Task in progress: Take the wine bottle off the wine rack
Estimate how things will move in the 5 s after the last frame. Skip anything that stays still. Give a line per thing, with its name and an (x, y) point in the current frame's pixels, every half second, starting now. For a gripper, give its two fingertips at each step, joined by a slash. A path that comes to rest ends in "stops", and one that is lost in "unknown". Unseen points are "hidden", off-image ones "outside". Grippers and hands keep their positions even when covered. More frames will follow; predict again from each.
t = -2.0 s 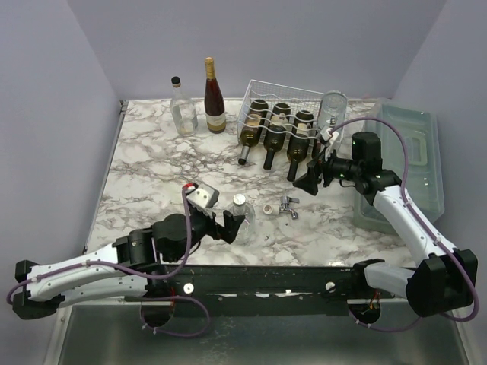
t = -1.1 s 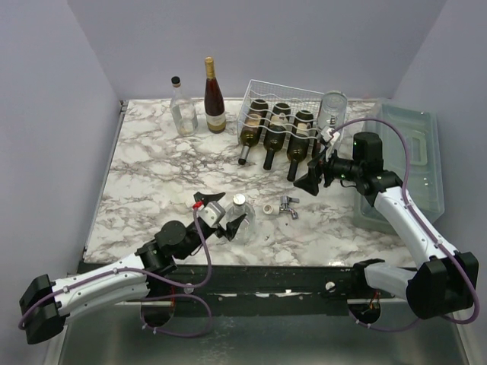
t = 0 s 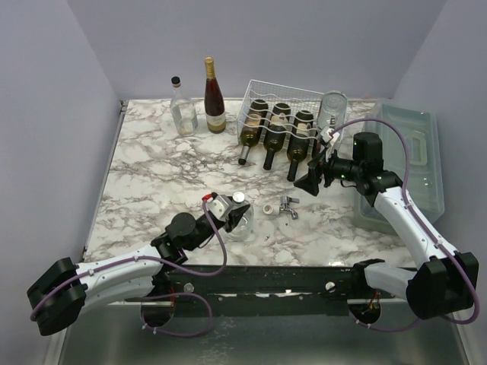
clear glass bottle: (240, 218) (217, 190) (194, 162) (172, 136) (158, 124) (155, 122) stops
robot's left gripper: (242, 196)/(249, 203) (217, 174)/(225, 178) (188, 136)/(197, 137) (162, 115)/(171, 114) (145, 102)/(153, 100) (136, 97)/(144, 95) (140, 101)/(148, 99) (131, 95)/(151, 89) (125, 108)/(151, 98) (154, 137)/(177, 132) (164, 172)/(187, 171)
robot's right gripper: (295, 183)/(307, 164) (295, 183)/(307, 164) (295, 183)/(308, 164) (295, 183)/(308, 164) (295, 183)/(308, 164) (295, 184)/(308, 165) (295, 186)/(307, 167) (295, 186)/(308, 167) (298, 184)/(311, 165) (297, 169)/(312, 154) (316, 138)/(341, 140)

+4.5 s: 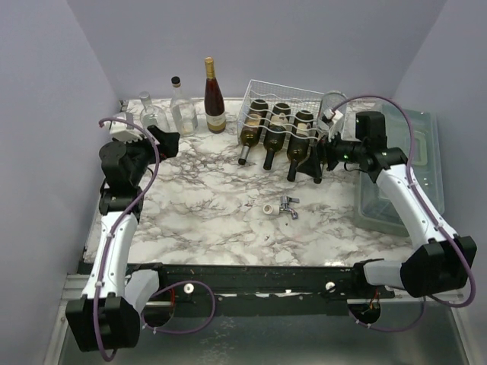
clear bottle with silver cap: (330, 117) (330, 117) (330, 117) (330, 117) (330, 117) (330, 117) (330, 117) (330, 120) (330, 115) (327, 109) (319, 103)
robot's left gripper: (154, 138)/(177, 133) (164, 172)/(187, 171) stops
robot's right gripper: (297, 168)/(312, 154) (316, 137)/(342, 140) (322, 136)/(344, 144) (320, 134)/(337, 141) (318, 134)/(332, 140) (319, 137)/(329, 141) (320, 137)/(327, 141) (319, 139)/(327, 142) (321, 136)/(329, 139) (320, 133)/(328, 135) (316, 130)/(324, 130)

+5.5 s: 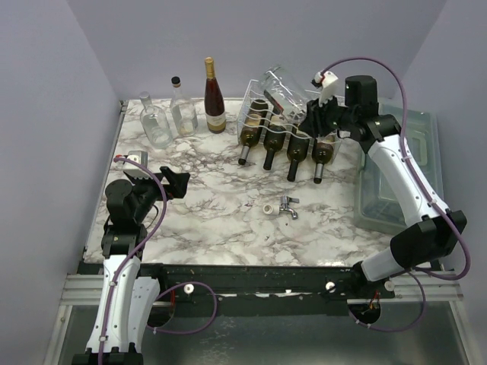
clear bottle with silver cap: (288, 97) (264, 132) (242, 170) (232, 199) (237, 205) stops
robot's right gripper: (299, 126)/(306, 122) (272, 153)/(273, 143) (265, 170)/(262, 160) (259, 181)/(252, 174) (253, 183)/(244, 180) (252, 180)/(242, 179) (252, 181)/(243, 180) (253, 183)/(243, 182) (250, 183)/(235, 183) (250, 187)/(225, 187) (254, 195)/(227, 195)

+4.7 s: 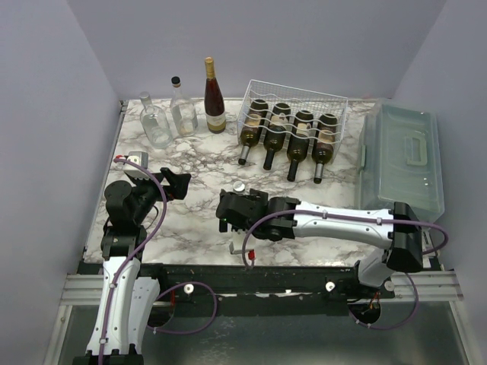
clear bottle with silver cap: (239, 208) (239, 208) (239, 208) (239, 208) (239, 208) (239, 208) (239, 208) (238, 207) (237, 205) (207, 184) (180, 155)
robot's left gripper: (165, 173)/(189, 174) (168, 173)/(191, 175) (177, 172)/(199, 178) (188, 172)/(206, 184) (211, 182)/(224, 201) (227, 196)/(241, 224) (230, 185)/(248, 208) (232, 180)/(250, 195) (240, 183)/(247, 189) (199, 163)/(208, 165) (163, 134)/(172, 132)
robot's right gripper: (249, 191)/(222, 192) (258, 199)/(231, 196) (267, 205)/(243, 191) (274, 197)/(265, 168) (287, 194)/(297, 165) (289, 192)/(304, 175) stops

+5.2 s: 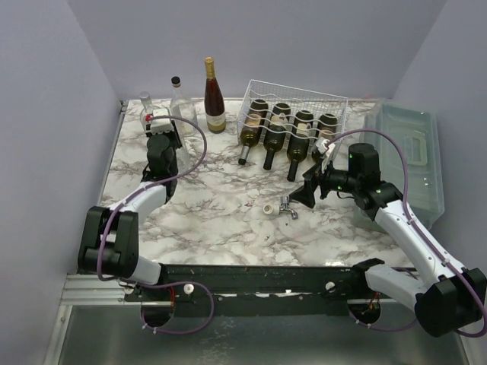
clear bottle with silver cap: (175, 144) (178, 134) stops
robot's left gripper: (162, 125)/(170, 124) (167, 116)/(175, 115) (167, 111)/(175, 110) (163, 109)/(178, 107) (149, 101)/(176, 94) (151, 111)/(179, 106) (178, 143)/(201, 143) (202, 161)/(223, 161) (219, 158)/(241, 159) (228, 153)/(249, 153) (236, 149)/(255, 147)

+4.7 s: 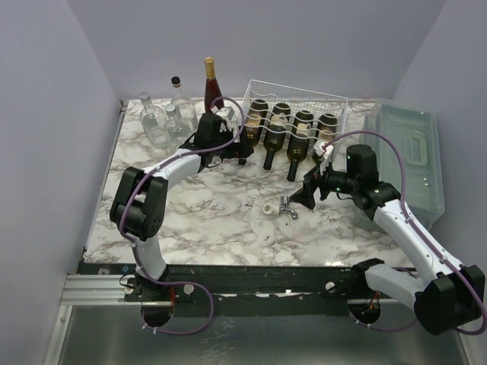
dark green wine bottle: (252, 129) (252, 129) (252, 129) (252, 129) (252, 129) (252, 129) (252, 130) (248, 139) (242, 152) (236, 163) (232, 174)
robot's left gripper: (232, 150)/(253, 150) (237, 149)/(255, 146) (239, 153)/(255, 149) (241, 152)/(254, 148) (240, 154)/(253, 150) (239, 157)/(251, 155) (242, 157)/(249, 157) (235, 163)/(241, 164) (226, 180)/(232, 181) (218, 190)/(225, 192) (213, 200)/(219, 201)
robot's right gripper: (291, 196)/(304, 177) (291, 196)/(304, 177) (291, 196)/(304, 177) (291, 196)/(304, 176) (292, 195)/(305, 175) (293, 194)/(306, 174) (293, 194)/(307, 174) (293, 194)/(307, 174) (293, 194)/(307, 173) (294, 198)/(306, 176) (288, 214)/(287, 186)

